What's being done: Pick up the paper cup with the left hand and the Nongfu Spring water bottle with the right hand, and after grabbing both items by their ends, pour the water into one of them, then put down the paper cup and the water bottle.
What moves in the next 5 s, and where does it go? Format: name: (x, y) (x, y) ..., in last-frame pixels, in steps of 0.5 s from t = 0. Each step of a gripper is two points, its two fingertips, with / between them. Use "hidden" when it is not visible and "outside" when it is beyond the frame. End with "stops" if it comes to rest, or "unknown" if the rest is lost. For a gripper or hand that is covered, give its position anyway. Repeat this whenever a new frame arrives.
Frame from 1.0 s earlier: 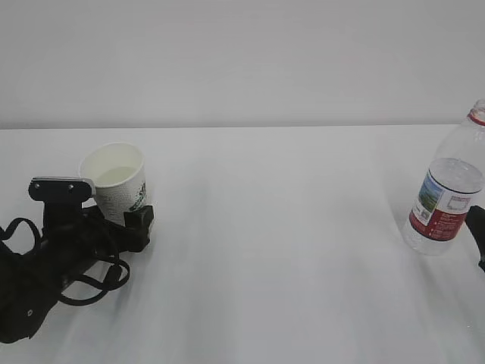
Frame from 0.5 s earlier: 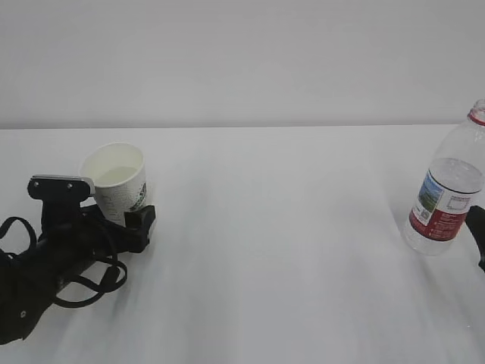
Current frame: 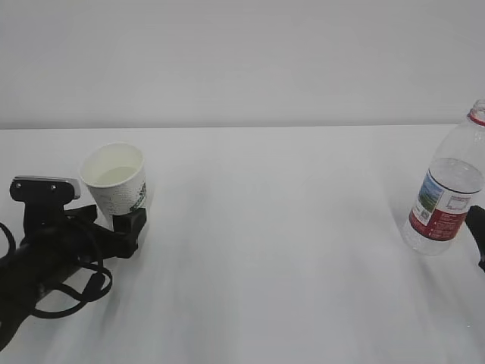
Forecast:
robot's left gripper: (97, 213)/(140, 215) (81, 223)/(125, 226) (83, 188)/(126, 194) (68, 135)/(111, 141) (45, 128)/(89, 133) (7, 124)/(53, 129) outside/(10, 161) outside outside outside outside
robot's right gripper: (474, 216)/outside (472, 211)/outside outside outside outside outside outside outside stops

